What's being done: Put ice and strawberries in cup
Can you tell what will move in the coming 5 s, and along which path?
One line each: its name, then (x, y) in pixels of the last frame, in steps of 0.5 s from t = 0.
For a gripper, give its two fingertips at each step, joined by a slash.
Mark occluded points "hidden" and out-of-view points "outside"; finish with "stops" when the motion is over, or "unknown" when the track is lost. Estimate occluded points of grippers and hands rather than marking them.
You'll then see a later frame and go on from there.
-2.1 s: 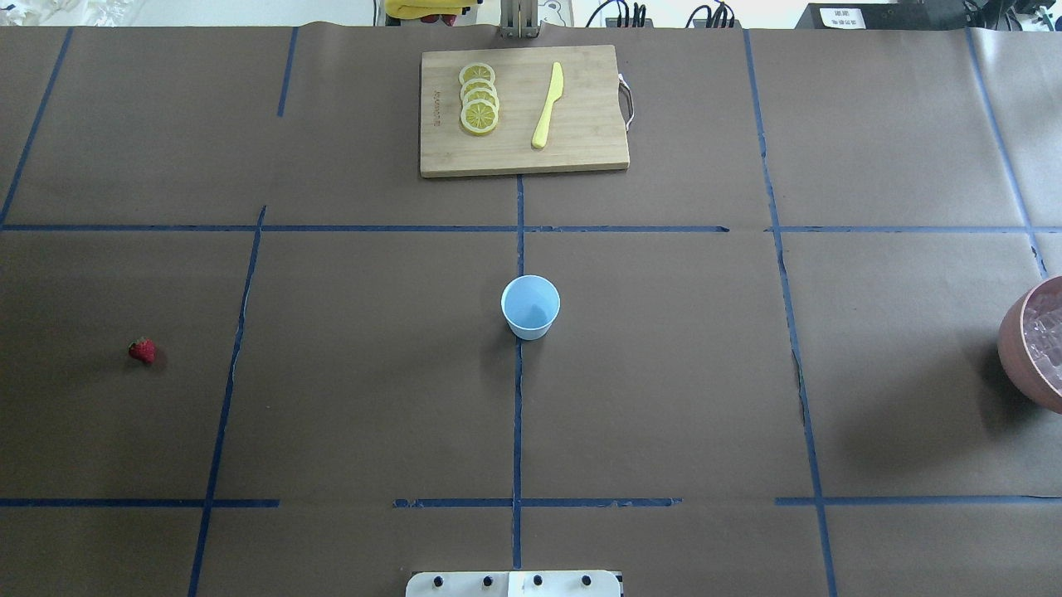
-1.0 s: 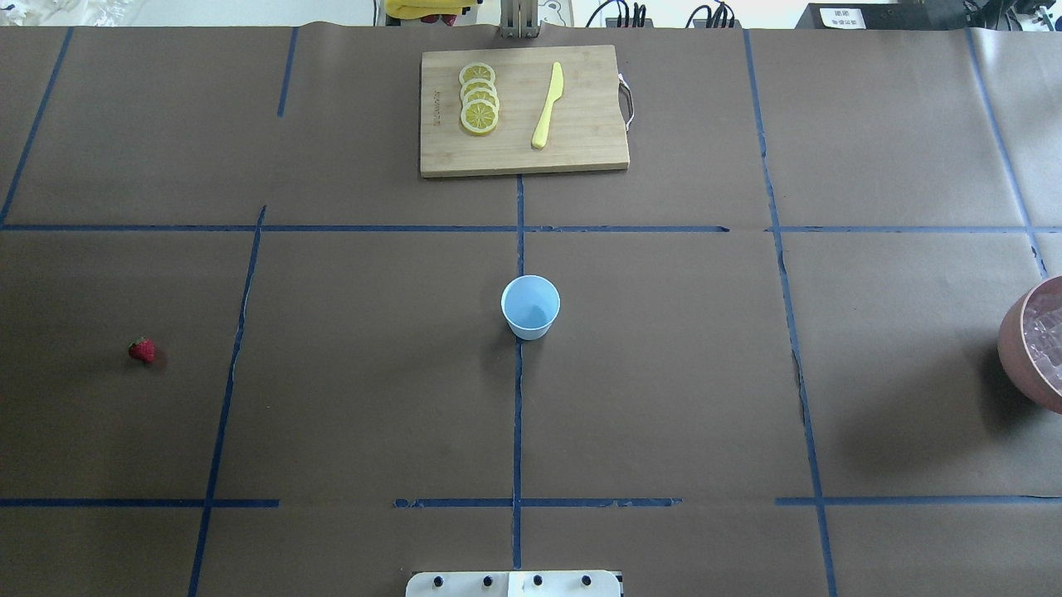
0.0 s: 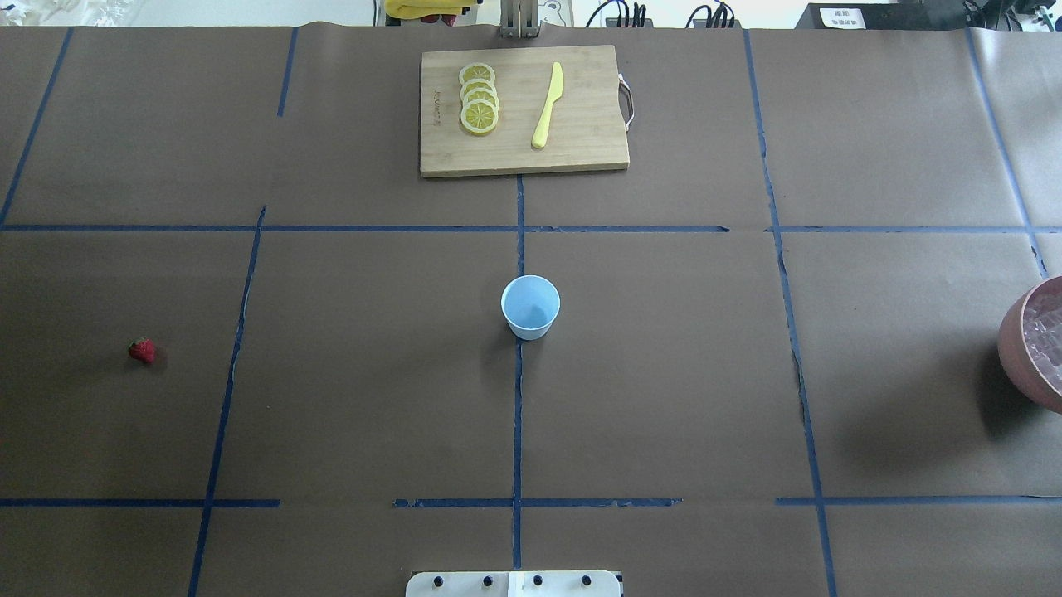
clear ice cube: hidden hidden hidden hidden hidden (1059, 270) (974, 250) (858, 222) (693, 244) hidden hidden
right gripper: outside outside outside outside outside outside outside (835, 227)/(838, 209) (701, 254)/(693, 237) (554, 294)/(559, 280) (523, 306)/(538, 299)

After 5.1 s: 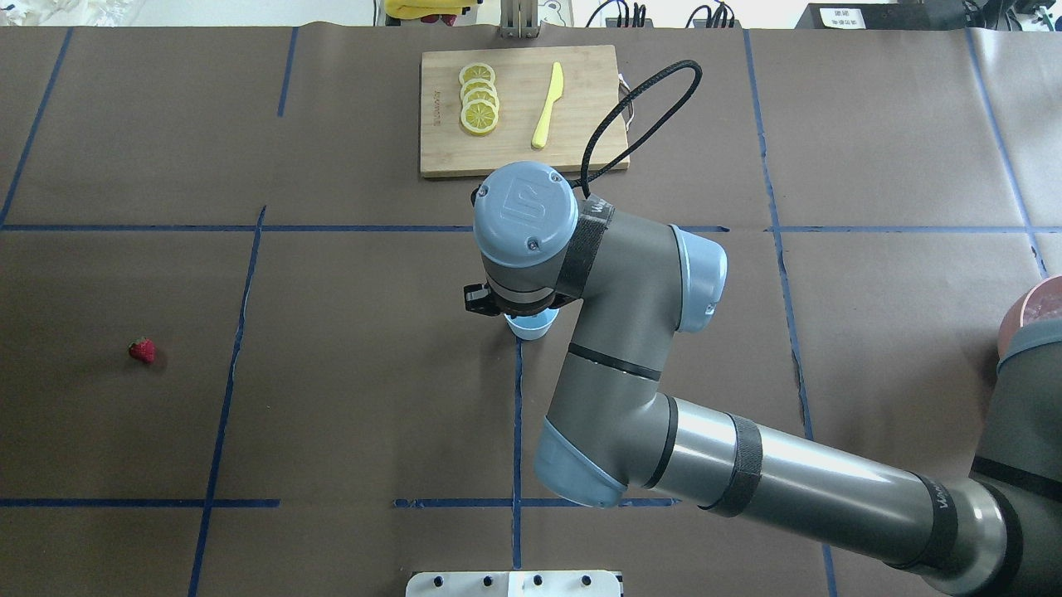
right gripper: (521, 308)/(538, 303) (521, 310)/(538, 305) (514, 310)/(544, 304) (516, 298)/(551, 291) (671, 274)/(681, 263) (847, 258)/(839, 245) (964, 260)/(956, 250) outside outside outside outside

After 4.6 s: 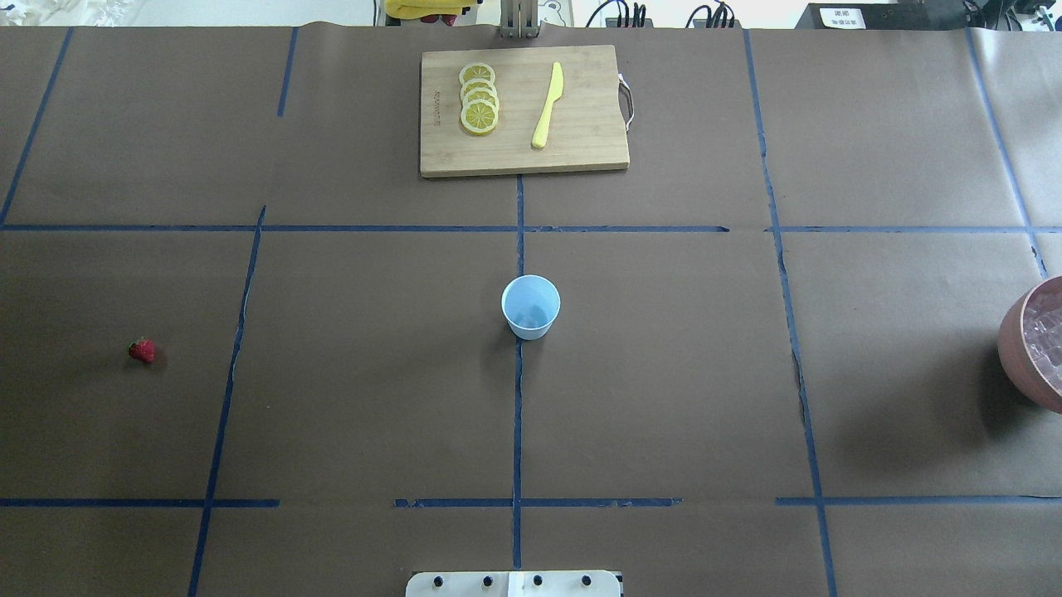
clear ice cube: hidden hidden hidden hidden hidden (1053, 339) (1032, 314) (956, 299) (813, 288) (636, 299) (550, 295)
right gripper: outside outside outside outside outside outside (1026, 322)/(1035, 304) (950, 300)/(955, 292) (802, 285)/(825, 287) (623, 298)/(651, 300) (537, 292)/(565, 295)

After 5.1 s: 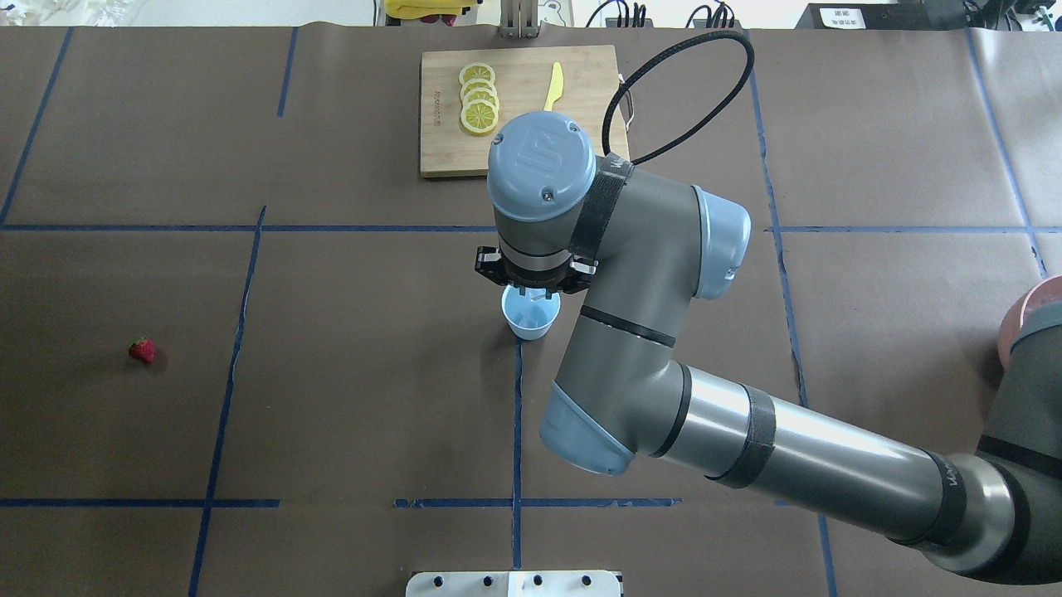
right gripper: (521, 290)/(549, 294) (517, 299)/(545, 302) (509, 300)/(550, 305) (562, 275)/(611, 274) (750, 268)/(750, 252) (913, 270)/(904, 259) outside outside outside outside outside

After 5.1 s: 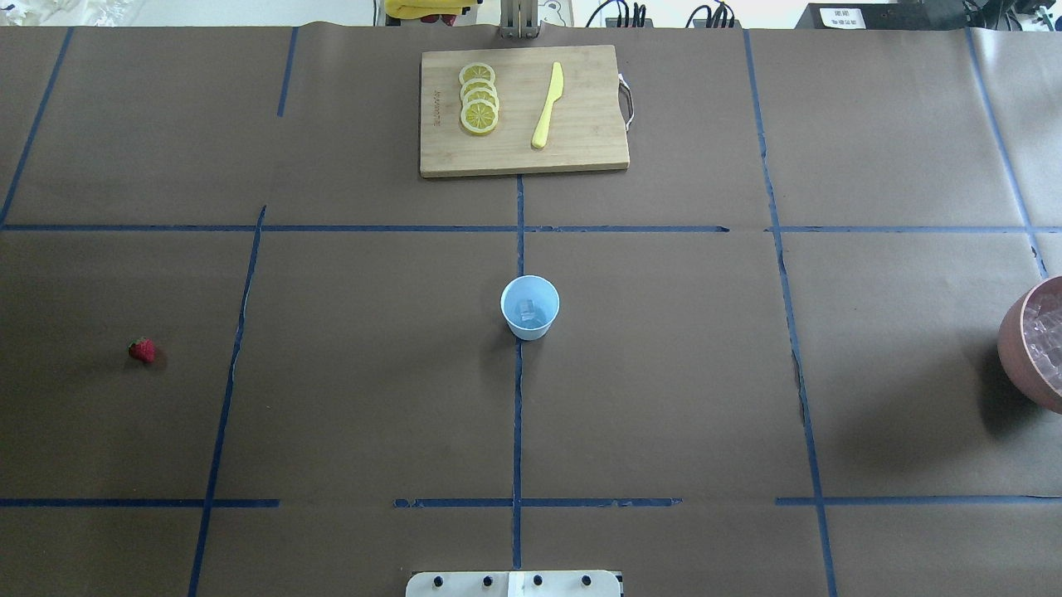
clear ice cube: hidden hidden hidden (1045, 274) (890, 257) (730, 251) (598, 277) (543, 308) (529, 315) stops
right gripper: outside outside outside (1044, 284)/(1057, 270) (891, 268)/(897, 251) (729, 261)/(736, 247) (586, 283)/(609, 280) (531, 309)/(554, 309) (516, 314)/(546, 314) (503, 301)/(563, 299) (566, 242)/(642, 238)

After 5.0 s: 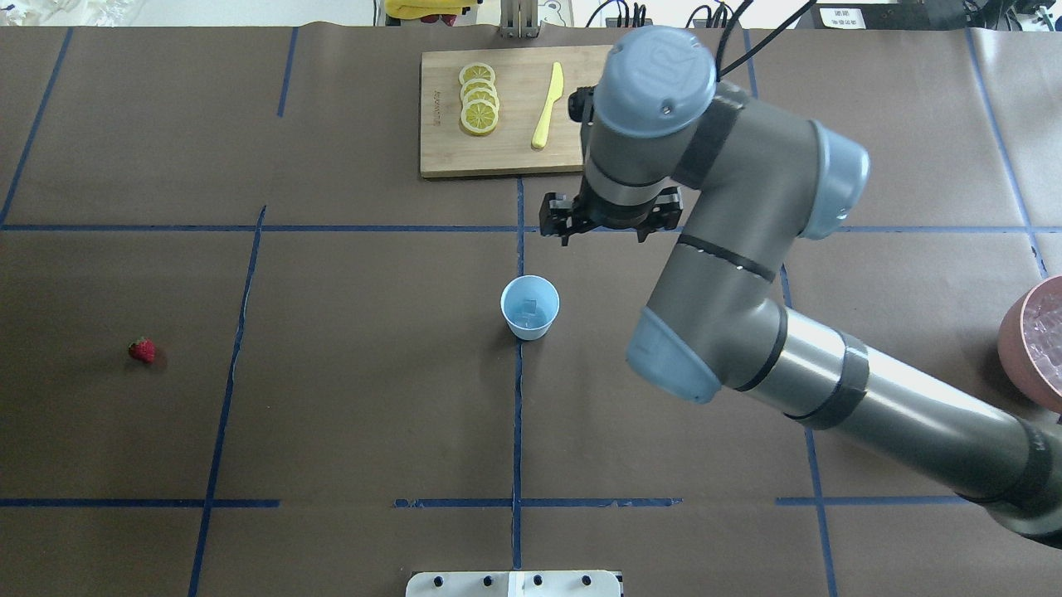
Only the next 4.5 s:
right gripper: (564, 242)/(640, 239) (776, 190)/(850, 172) outside outside outside outside outside outside outside outside
left gripper: outside outside outside outside outside outside (23, 307)/(27, 295) (52, 316)/(55, 304) (100, 331)/(101, 319) (147, 347)/(147, 334)

